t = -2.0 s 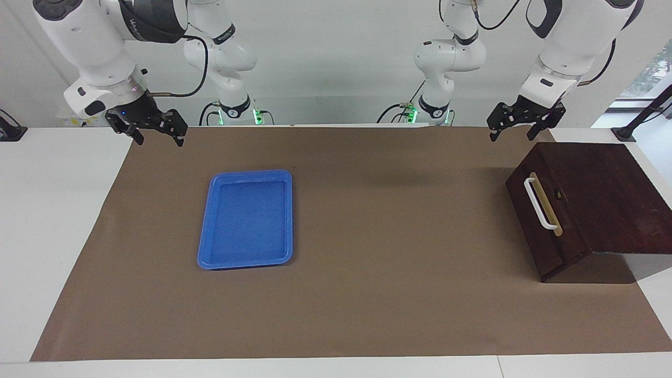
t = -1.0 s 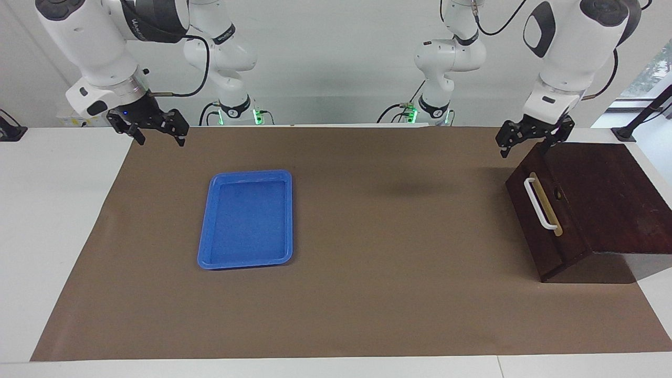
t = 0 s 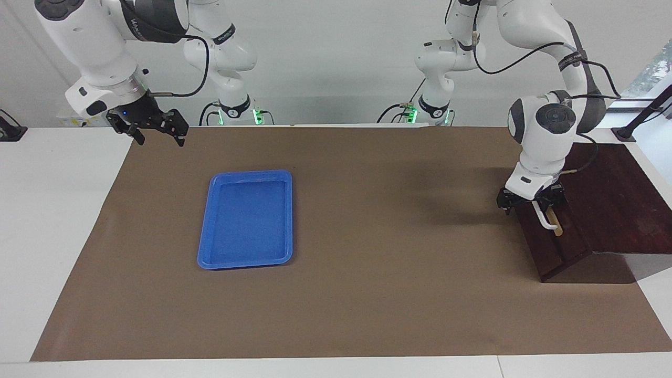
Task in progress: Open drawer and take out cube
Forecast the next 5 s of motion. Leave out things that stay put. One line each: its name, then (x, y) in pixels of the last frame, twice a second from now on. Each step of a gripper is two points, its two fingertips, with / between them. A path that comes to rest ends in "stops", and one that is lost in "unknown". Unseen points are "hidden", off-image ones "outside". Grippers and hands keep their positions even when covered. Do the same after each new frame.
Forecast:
wooden drawer with white handle: (579, 211) (572, 211) (545, 211) stops
robot's left gripper: (509, 213)/(543, 209) (501, 214)/(535, 212) (473, 214)/(506, 215) (467, 210)/(501, 211) (475, 181)/(511, 179) (529, 171)/(551, 154) (544, 180)/(545, 155) (542, 191)/(536, 165) (540, 194)/(529, 168) (537, 196)/(525, 170) (537, 197)/(524, 172)

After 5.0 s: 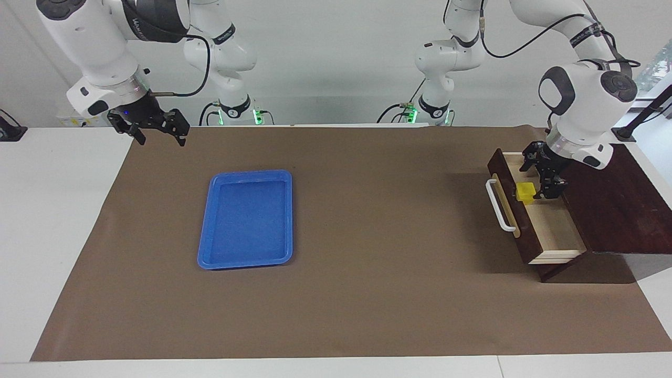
yellow cube: (525, 193) (525, 193) (525, 193) (525, 193) (524, 188) (519, 171) (429, 175) (386, 176) (380, 177) stops
robot's left gripper: (538, 197)/(524, 172) (543, 198)/(528, 172) (542, 202)/(527, 177) (538, 203)/(525, 179) (535, 199)/(528, 184) (539, 176)/(534, 160) (437, 182)/(434, 166) (396, 183)/(391, 167) (391, 184)/(385, 168) stops
robot's right gripper: (144, 142)/(182, 143) (144, 141)/(181, 143) (146, 142)/(183, 143) (159, 143)/(194, 147) (183, 143)/(212, 152) (219, 151)/(240, 168) (263, 154)/(274, 178) (303, 160)/(308, 186) (335, 166)/(343, 191) (352, 169)/(359, 194) (357, 168)/(364, 195)

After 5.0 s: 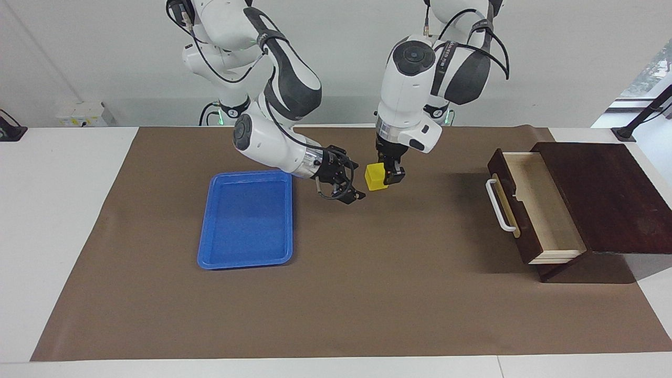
wooden drawer with white handle: (540, 211) (540, 211) (540, 211) (540, 211) (540, 211) (540, 211) (540, 211) (540, 211) (543, 211) (567, 211) (576, 211)
yellow cube: (376, 176) (377, 176) (377, 175) (377, 174) (375, 173) (354, 180) (305, 193) (273, 190) (264, 186) stops
robot's left gripper: (388, 183)/(382, 168) (388, 183)/(383, 168) (388, 182)/(383, 166) (387, 181)/(382, 165) (388, 181)/(382, 164) (414, 192)/(405, 163) (467, 205)/(460, 177) (503, 208)/(497, 181) (511, 210)/(506, 184) (542, 208)/(535, 182) (552, 206)/(544, 180)
robot's right gripper: (356, 168)/(363, 195) (366, 162)/(374, 189) (370, 165)/(377, 187) (372, 170)/(377, 185) (371, 169)/(376, 185) (363, 170)/(367, 187) (299, 189)/(301, 207) (270, 188)/(273, 203) (261, 184)/(264, 198) stops

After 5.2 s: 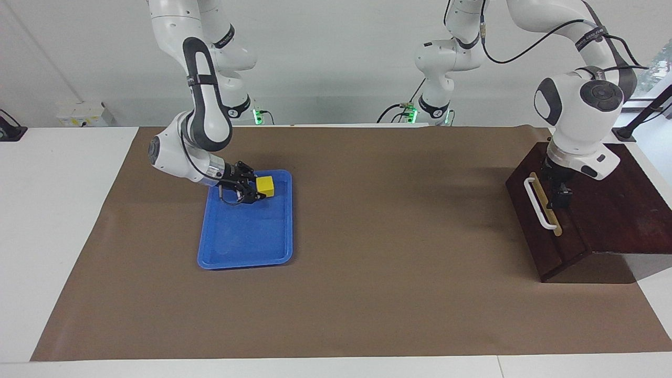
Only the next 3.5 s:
robot's left gripper: (552, 206)/(544, 180) (540, 202)/(535, 176) (522, 182)/(527, 157) (515, 158)/(535, 142) (503, 146)/(533, 139) (493, 141)/(524, 137) (489, 138)/(521, 135) (485, 134)/(518, 131)
robot's right gripper: (263, 184)/(265, 197) (264, 183)/(266, 197) (262, 179)/(264, 202) (245, 171)/(251, 195) (207, 171)/(226, 185) (177, 159)/(209, 161) (153, 152)/(191, 150) (152, 150)/(190, 147)

